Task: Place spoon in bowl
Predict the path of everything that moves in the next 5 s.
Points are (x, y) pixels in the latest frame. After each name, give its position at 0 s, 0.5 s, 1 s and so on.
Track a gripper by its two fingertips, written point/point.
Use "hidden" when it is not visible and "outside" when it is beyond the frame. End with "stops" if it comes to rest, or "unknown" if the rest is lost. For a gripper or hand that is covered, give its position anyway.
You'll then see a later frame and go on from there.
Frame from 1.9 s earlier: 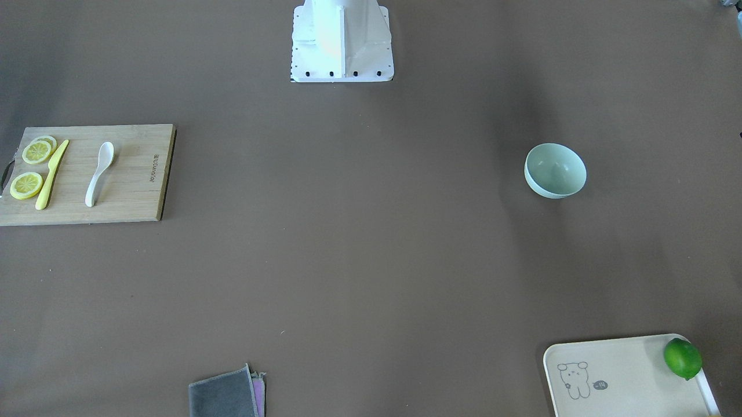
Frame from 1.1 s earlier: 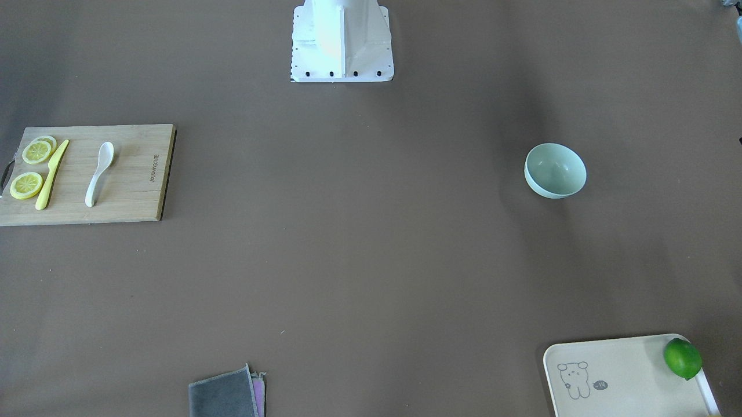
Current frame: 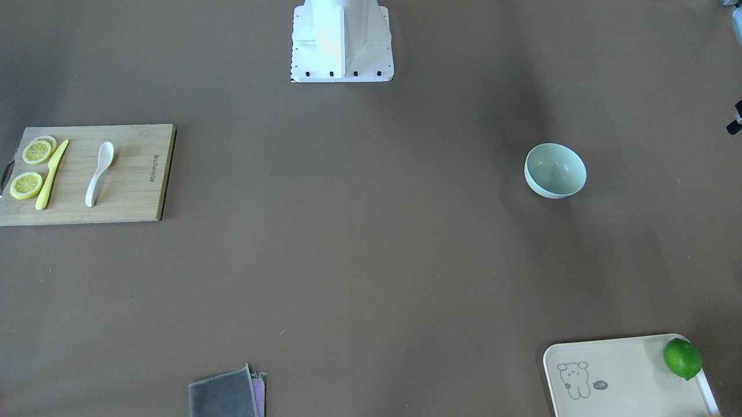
pale green bowl: (555, 170) (555, 170) (555, 170) (555, 170) (555, 170) (554, 170) (546, 169) (538, 168) (487, 167) (405, 165) (377, 163)
robot's left gripper: outside/(725, 131) outside/(726, 130) outside/(727, 131) outside/(715, 138) (682, 163)/(645, 155) (618, 175)/(581, 168) (589, 175)/(555, 166) (562, 176)/(555, 174) (527, 185)/(525, 184) (433, 173)/(431, 173) (374, 172)/(372, 172)
robot's right gripper: outside outside outside outside outside outside outside outside outside (41, 175)/(4, 179) (95, 177)/(60, 176)

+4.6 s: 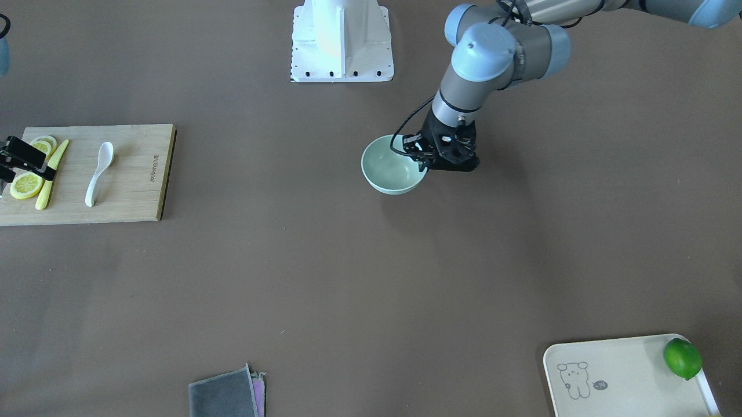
pale green bowl: (393, 164) (374, 163) (355, 162) (339, 161) stops
white spoon: (101, 170) (101, 170) (101, 170) (102, 170) (111, 167) (119, 165) (183, 166) (255, 168) (328, 169) (336, 173) (337, 174)
robot's left gripper: (420, 171)/(418, 171) (372, 172)/(370, 172) (365, 167)/(363, 167) (364, 166)/(362, 166) (374, 165)/(351, 164) (395, 162)/(361, 159) (482, 172)/(444, 164) (554, 186)/(515, 174) (577, 192)/(535, 180) (585, 193)/(543, 181) (622, 198)/(578, 189)
robot's right gripper: (52, 176)/(15, 179) (98, 177)/(63, 175) (108, 177)/(74, 174) (110, 185)/(79, 182) (103, 186)/(93, 185) (114, 181)/(107, 181) (206, 186)/(198, 185) (302, 188)/(294, 186) (328, 183)/(320, 181) (285, 190)/(249, 183) (129, 208)/(84, 207)

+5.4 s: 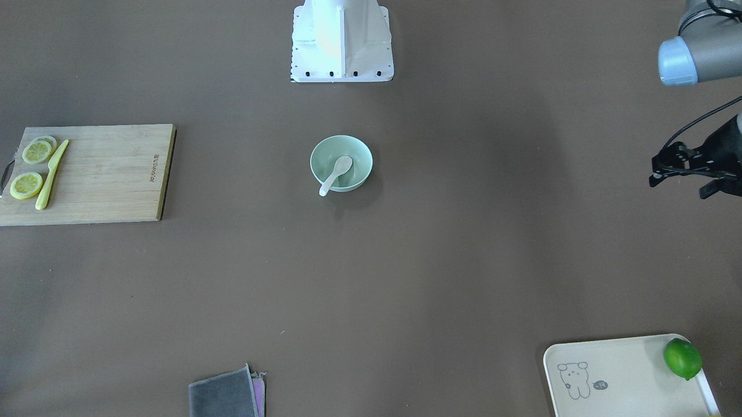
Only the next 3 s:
robot's left gripper: (691, 194)/(645, 184) outside/(698, 163) outside/(721, 152) outside/(730, 150) outside/(741, 145) outside/(741, 138) outside/(741, 137)

